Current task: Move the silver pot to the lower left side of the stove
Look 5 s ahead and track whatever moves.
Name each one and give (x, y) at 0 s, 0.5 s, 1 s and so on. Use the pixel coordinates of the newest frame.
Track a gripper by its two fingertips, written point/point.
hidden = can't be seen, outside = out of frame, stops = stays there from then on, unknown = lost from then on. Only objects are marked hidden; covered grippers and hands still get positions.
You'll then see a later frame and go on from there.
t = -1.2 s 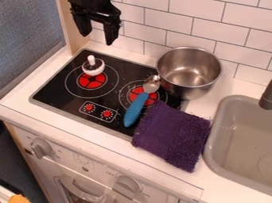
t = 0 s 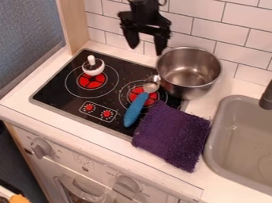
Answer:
silver pot: (189, 73) (189, 73) (188, 74) (187, 78) (186, 78) (192, 75) (180, 57) (138, 40) (102, 59) (76, 83) (74, 84)
black robot gripper: (133, 48)/(159, 55) (142, 64)/(162, 69) (152, 75)/(163, 78) (156, 77)/(160, 78) (156, 78)/(160, 78) (161, 72)/(166, 73) (148, 54)/(153, 56) (106, 39)/(111, 41) (72, 57)/(77, 60) (49, 79)/(55, 82) (49, 81)/(55, 84)

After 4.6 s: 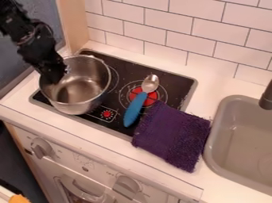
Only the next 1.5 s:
black robot gripper: (49, 81)/(55, 84) (49, 81)/(55, 84) (43, 79)/(60, 84) (43, 63)/(64, 69)

